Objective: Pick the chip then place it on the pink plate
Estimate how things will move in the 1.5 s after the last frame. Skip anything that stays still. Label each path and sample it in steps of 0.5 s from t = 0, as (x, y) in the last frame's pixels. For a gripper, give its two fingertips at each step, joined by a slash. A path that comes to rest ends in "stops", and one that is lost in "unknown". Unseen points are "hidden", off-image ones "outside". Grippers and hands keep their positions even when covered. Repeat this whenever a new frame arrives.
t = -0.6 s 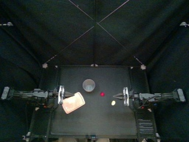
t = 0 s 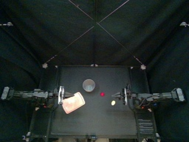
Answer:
right gripper: (112, 95)/(112, 96) (113, 101)/(113, 103) (114, 103)/(113, 105) (114, 102)/(113, 104)

